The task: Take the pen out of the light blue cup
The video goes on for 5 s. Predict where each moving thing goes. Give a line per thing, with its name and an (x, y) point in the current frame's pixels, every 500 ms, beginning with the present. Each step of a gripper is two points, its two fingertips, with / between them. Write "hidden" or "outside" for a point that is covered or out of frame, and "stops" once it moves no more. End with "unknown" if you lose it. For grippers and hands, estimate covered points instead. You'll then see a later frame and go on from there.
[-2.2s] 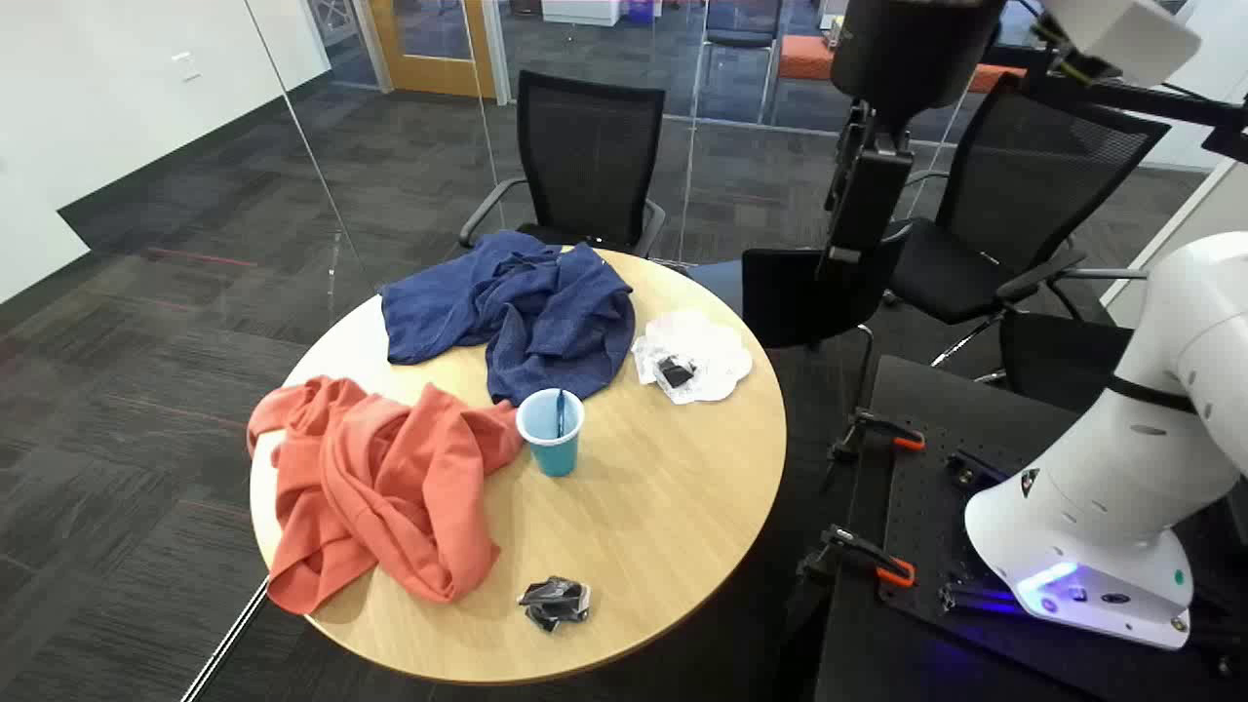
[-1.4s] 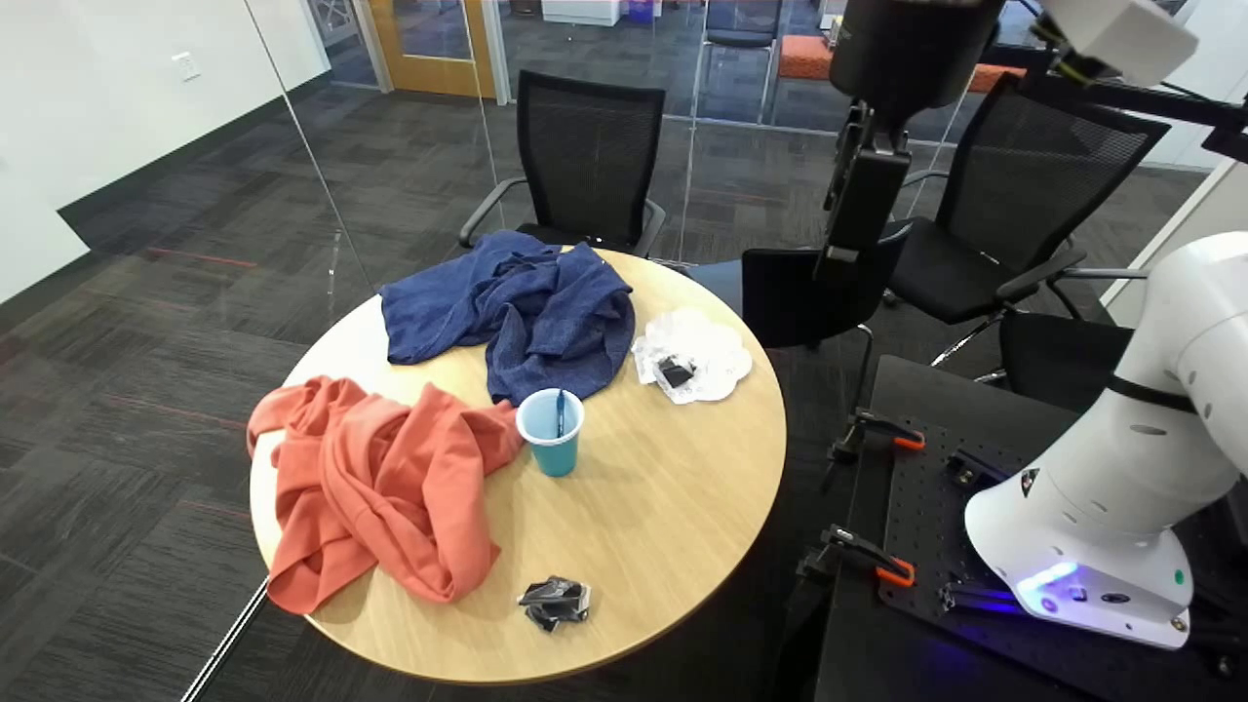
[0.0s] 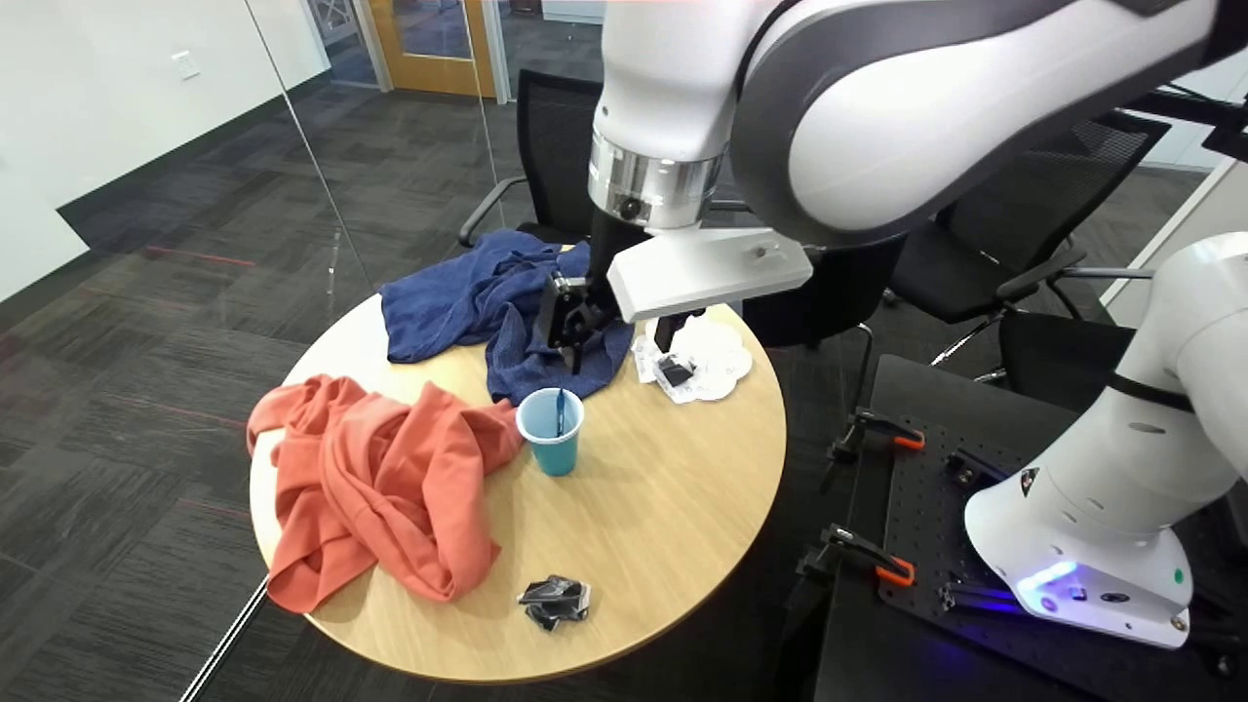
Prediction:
gripper: (654, 346)/(573, 366) (632, 360)/(553, 374) (620, 364)/(541, 378) (615, 363)/(539, 363) (602, 381)/(534, 377) (588, 393)/(524, 388) (584, 399)/(523, 395) (572, 401)/(528, 398) (566, 401)/(533, 398) (558, 404)/(538, 402) (560, 409)/(540, 407)

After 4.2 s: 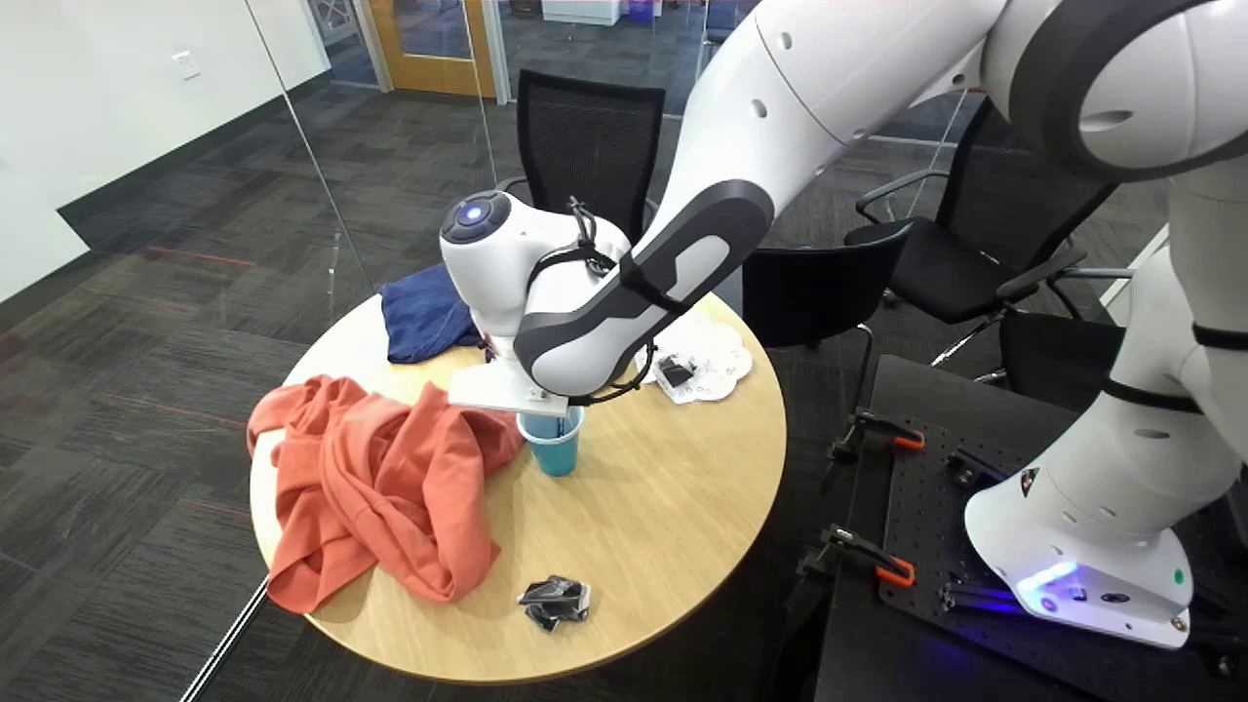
blue pen: (560, 425) (560, 425) (560, 425) (560, 425) hidden hidden (542, 400) hidden hidden (642, 362) (663, 406)
gripper: (562, 402)/(536, 400) (558, 406)/(538, 404) (562, 411)/(542, 410) (567, 416)/(548, 414) (564, 413)/(554, 413) (554, 413)/(546, 412) (543, 385)/(535, 385) (562, 340)/(553, 338) (610, 315)/(601, 313) (651, 335)/(642, 334) (669, 375)/(661, 376)

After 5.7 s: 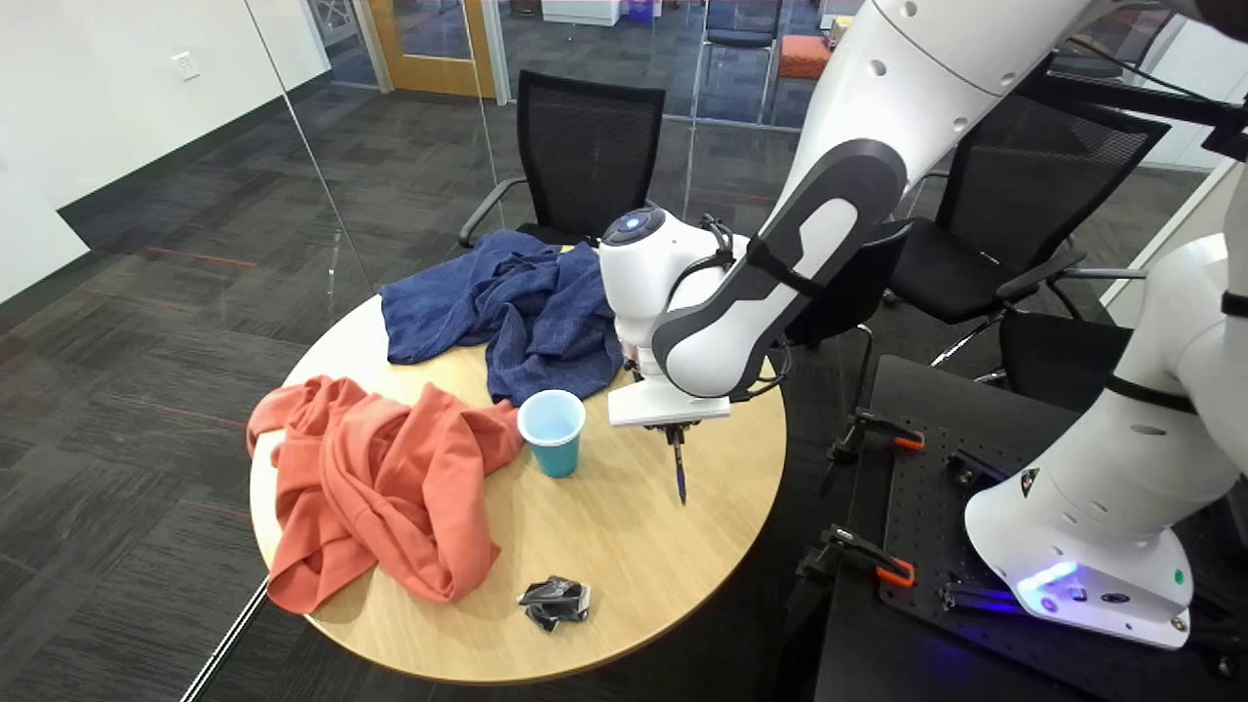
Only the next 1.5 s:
blue pen: (679, 466) (690, 488) (677, 490) (662, 491)
gripper: (679, 438)/(671, 438) (692, 459)/(682, 460) (701, 452)/(659, 454) (689, 433)/(632, 431)

